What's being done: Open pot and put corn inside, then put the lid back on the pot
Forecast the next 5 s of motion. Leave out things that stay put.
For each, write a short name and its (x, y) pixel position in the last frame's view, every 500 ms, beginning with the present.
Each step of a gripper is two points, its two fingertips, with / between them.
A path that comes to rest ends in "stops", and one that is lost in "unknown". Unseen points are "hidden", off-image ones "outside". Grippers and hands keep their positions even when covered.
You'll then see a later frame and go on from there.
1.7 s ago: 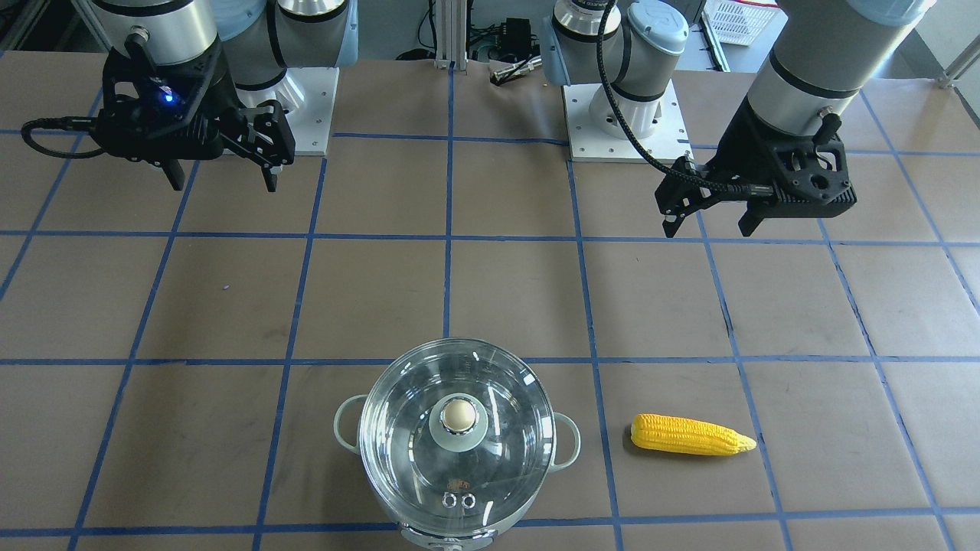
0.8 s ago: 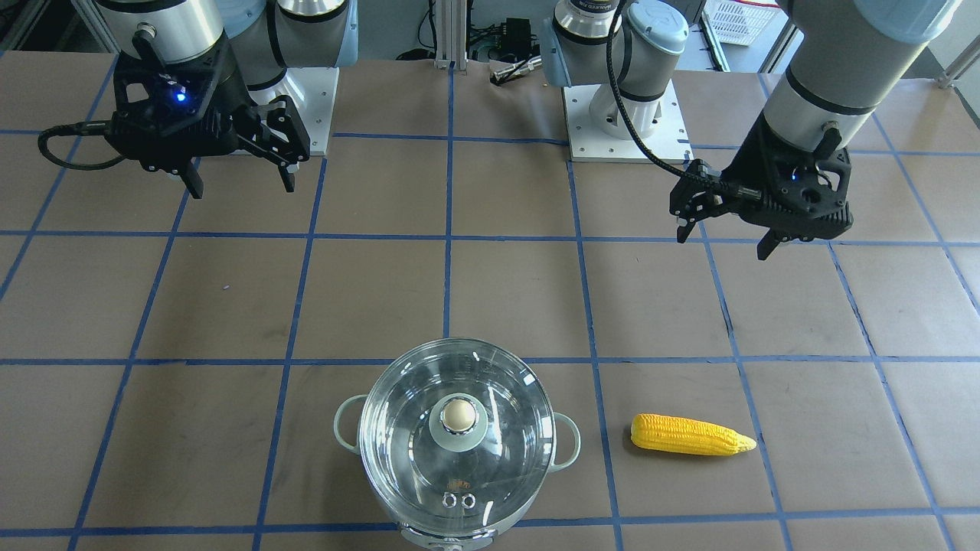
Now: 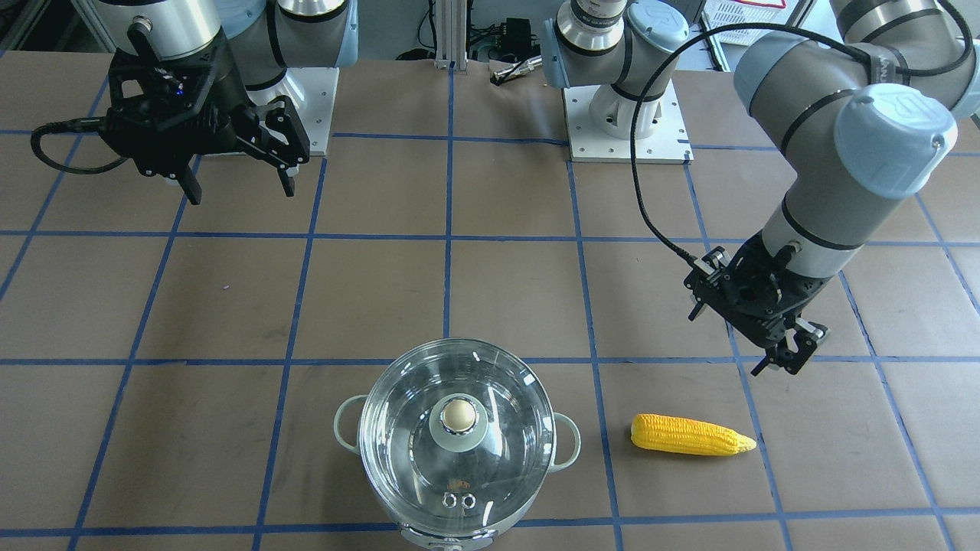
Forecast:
glass pot lid: (458, 432) (458, 432) (458, 432) (458, 432) (458, 432) (457, 432) (456, 432) (455, 432) (416, 384) (376, 335) (322, 273)
yellow corn cob: (692, 436) (692, 436) (692, 436) (692, 436) (692, 436) (696, 434) (707, 428) (718, 423) (705, 407) (691, 390) (618, 390)
robot's left gripper: (753, 366)/(695, 318) (740, 419)/(701, 362) (724, 448)/(695, 390) (709, 455)/(686, 398) (702, 456)/(680, 399) (698, 456)/(678, 401) (694, 452)/(679, 408) (716, 440)/(705, 412) (733, 424)/(721, 399) (711, 406)/(697, 383) (606, 407)/(594, 386)
robot's right gripper: (288, 199)/(202, 206) (288, 205)/(200, 213) (339, 244)/(257, 261) (439, 353)/(359, 362) (496, 405)/(420, 410) (486, 421)/(414, 427) (478, 425)/(421, 429) (474, 425)/(435, 428) (472, 404)/(431, 407) (419, 323)/(375, 326) (288, 224)/(241, 226)

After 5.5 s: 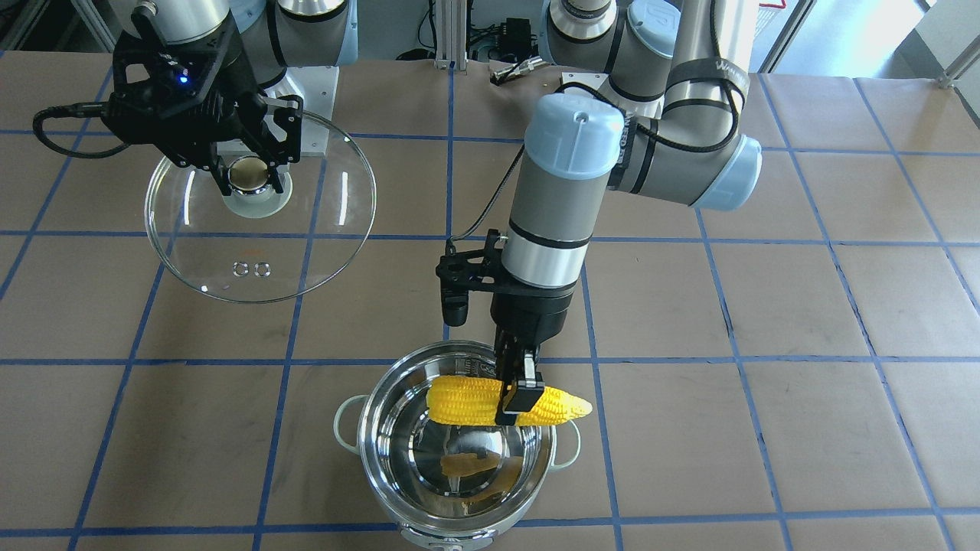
glass pot lid: (260, 207) (259, 208) (258, 209) (259, 213) (279, 247) (298, 281) (343, 329) (422, 397) (437, 412) (450, 424) (456, 430)
yellow corn cob: (507, 403) (488, 420) (470, 438) (453, 454) (452, 446) (451, 438) stops
robot's left gripper: (509, 423)/(505, 403) (449, 444)/(450, 424) (450, 447)/(448, 428) (458, 455)/(446, 402) (477, 414)/(457, 360) (590, 377)/(541, 326) (644, 323)/(576, 284) (711, 260)/(635, 245) (724, 225)/(649, 224) (686, 221)/(615, 222) (670, 213)/(599, 212)
robot's right gripper: (278, 192)/(232, 194) (278, 189)/(231, 191) (277, 190)/(230, 193) (276, 194)/(229, 196) (275, 198)/(228, 201) (293, 240)/(245, 245) (386, 342)/(341, 346) (455, 392)/(413, 394) (471, 408)/(431, 409) (475, 420)/(435, 420) (475, 424)/(435, 424)

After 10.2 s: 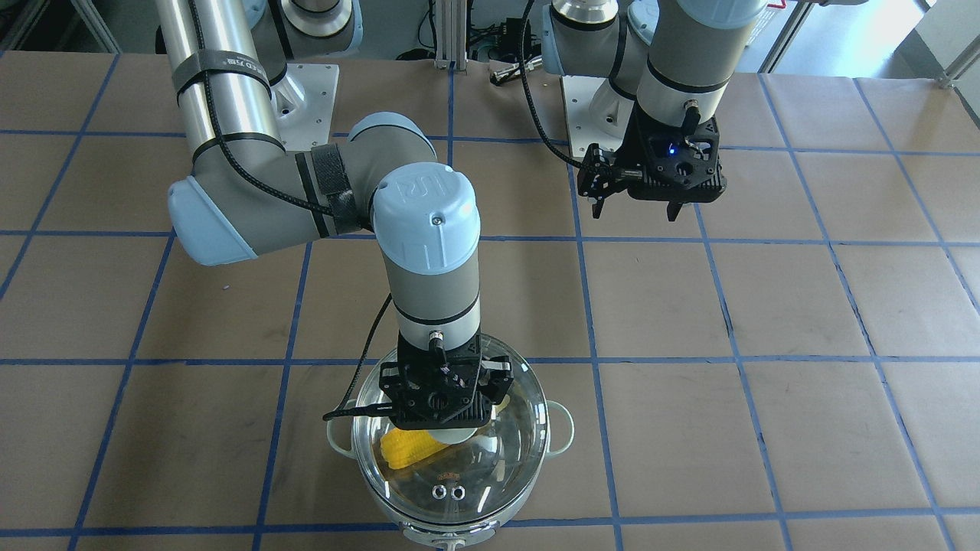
robot's right gripper: (470, 421)/(432, 422) (471, 423)/(432, 424) (469, 423)/(429, 424) (469, 425)/(429, 426) (469, 426)/(430, 426) (470, 425)/(431, 426) (470, 424)/(431, 425) (469, 423)/(430, 425) (471, 423)/(428, 424) (482, 407)/(410, 409) (439, 335)/(360, 341)

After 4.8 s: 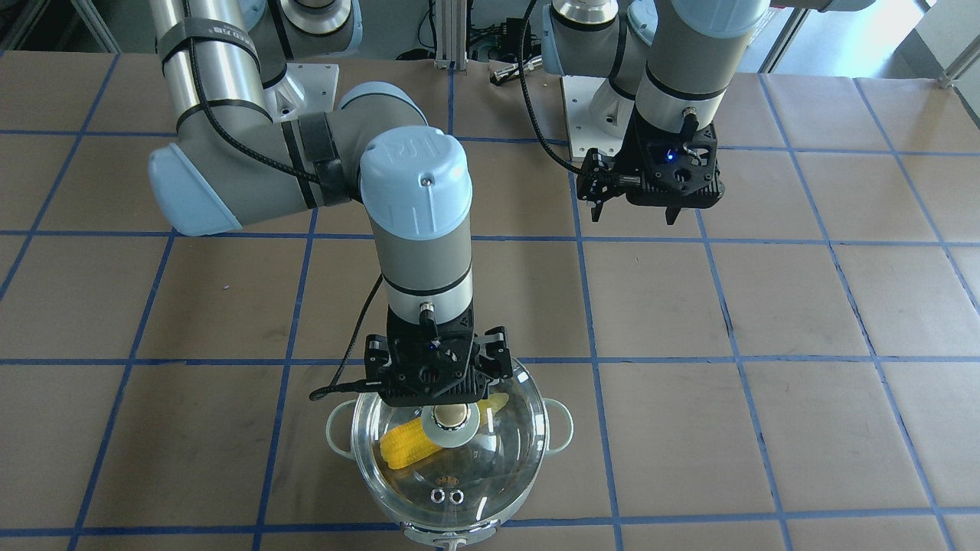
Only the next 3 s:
robot's right gripper: (459, 359)/(382, 365) (367, 271)/(282, 275) (310, 173)/(222, 173) (309, 153)/(223, 155) (312, 177)/(226, 185) (295, 189)/(206, 196) (290, 195)/(200, 201)

